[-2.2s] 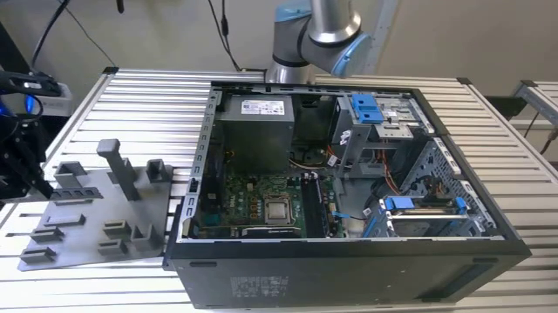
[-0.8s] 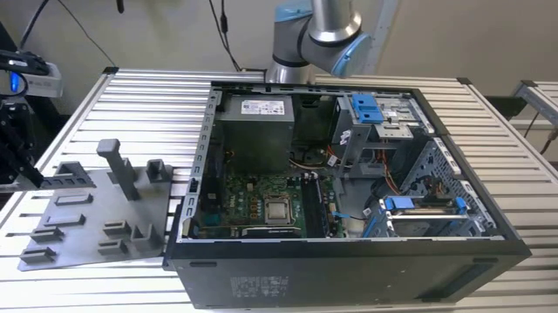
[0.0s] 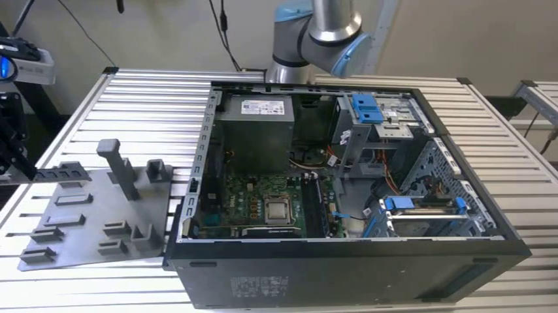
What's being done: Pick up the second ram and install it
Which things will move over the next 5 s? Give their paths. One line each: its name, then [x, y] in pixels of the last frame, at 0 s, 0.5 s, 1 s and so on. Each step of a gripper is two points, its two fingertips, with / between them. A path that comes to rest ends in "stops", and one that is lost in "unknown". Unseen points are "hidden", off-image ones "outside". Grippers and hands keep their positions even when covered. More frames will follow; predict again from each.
RAM stick: [32, 177] [29, 171] [25, 167] [21, 163] [17, 158] [13, 152] [10, 148] [10, 147] [14, 147] [30, 147] [48, 147]
gripper: [30, 180]/[28, 183] [25, 175]/[24, 178] [21, 170]/[19, 173] [16, 165]/[14, 168] [11, 160]/[9, 163] [6, 155]/[5, 158] [2, 151]/[0, 153] [2, 150]/[0, 153] [9, 150]/[7, 153] [24, 150]/[22, 153] [42, 150]/[41, 153]

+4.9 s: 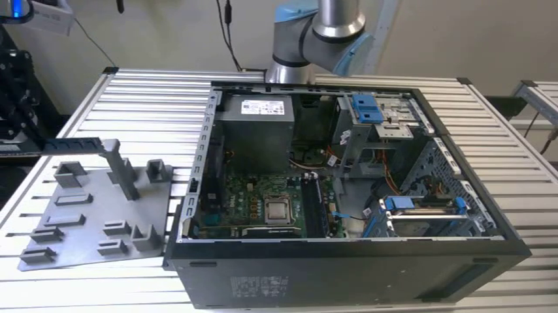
RAM stick: [44, 147] [65, 147] [84, 147] [103, 147] [116, 147] [130, 147] [144, 147] [156, 147] [167, 146] [178, 146] [192, 146]
gripper: [39, 150]/[37, 153] [57, 150]/[56, 152] [76, 149]/[75, 152] [95, 149]/[94, 152] [114, 149]/[113, 151] [130, 149]/[129, 151] [140, 148]/[140, 151] [152, 148]/[151, 151] [162, 148]/[161, 150] [173, 147]/[173, 150] [186, 147]/[186, 149]

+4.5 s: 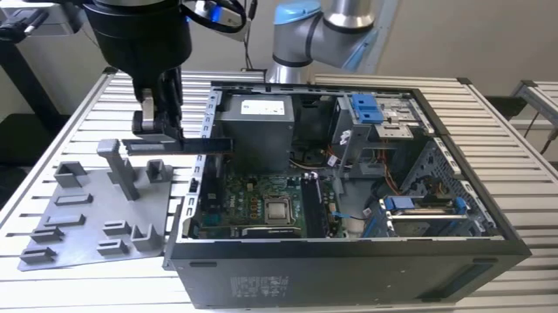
RAM stick: [178, 146] [192, 146] [205, 145] [219, 145] [233, 145] [247, 145] [261, 145] [275, 145] [290, 145] [309, 145] [319, 145]
gripper: [173, 147]/[173, 150] [186, 147]/[186, 149] [200, 146]/[200, 149] [213, 146]/[213, 148] [227, 146]/[227, 148] [241, 145]/[241, 148] [256, 145]/[256, 148] [269, 145]/[269, 147] [284, 145]/[284, 147] [302, 145]/[302, 147] [317, 144]/[318, 147]

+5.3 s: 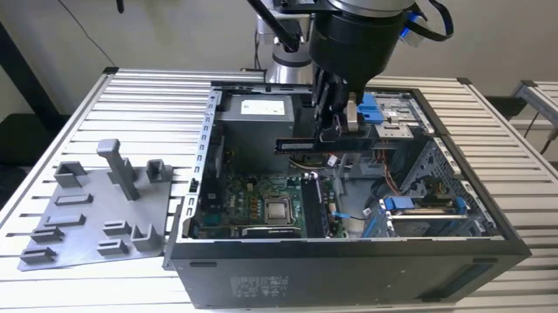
RAM stick: [325, 145] [335, 145] [341, 145] [343, 145] [342, 141] [340, 132] [337, 123] [335, 116] [333, 112] stops
gripper: [321, 144]/[321, 147] [328, 144]/[329, 147] [337, 144]/[338, 146] [339, 144]/[339, 146] [338, 141]/[339, 143] [335, 132]/[335, 134] [332, 122]/[332, 124] [329, 114]/[330, 116] [327, 109]/[328, 111] stops

